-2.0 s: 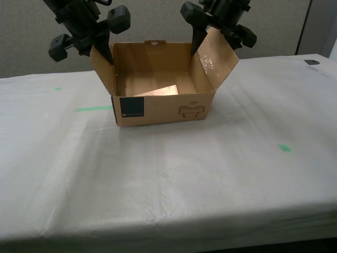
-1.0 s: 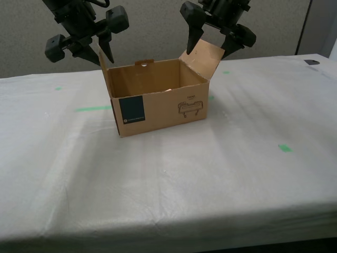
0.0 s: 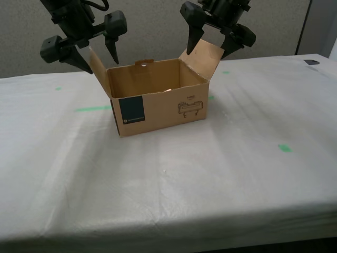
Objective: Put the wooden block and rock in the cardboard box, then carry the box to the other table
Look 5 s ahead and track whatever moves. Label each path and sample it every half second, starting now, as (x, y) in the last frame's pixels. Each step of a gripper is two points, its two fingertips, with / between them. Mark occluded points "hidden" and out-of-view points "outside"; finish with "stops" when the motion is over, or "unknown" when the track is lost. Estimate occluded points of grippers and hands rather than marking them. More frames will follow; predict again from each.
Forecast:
left gripper: (92, 73)/(118, 64) (83, 57)/(113, 47) (77, 47)/(111, 37) outside outside outside (43, 18)/(77, 0) stops
right gripper: (188, 54)/(216, 62) (189, 44)/(215, 52) (194, 33)/(220, 41) (207, 19)/(233, 25) (221, 6)/(246, 10) (234, 0)/(259, 5) (242, 0)/(269, 8) stops

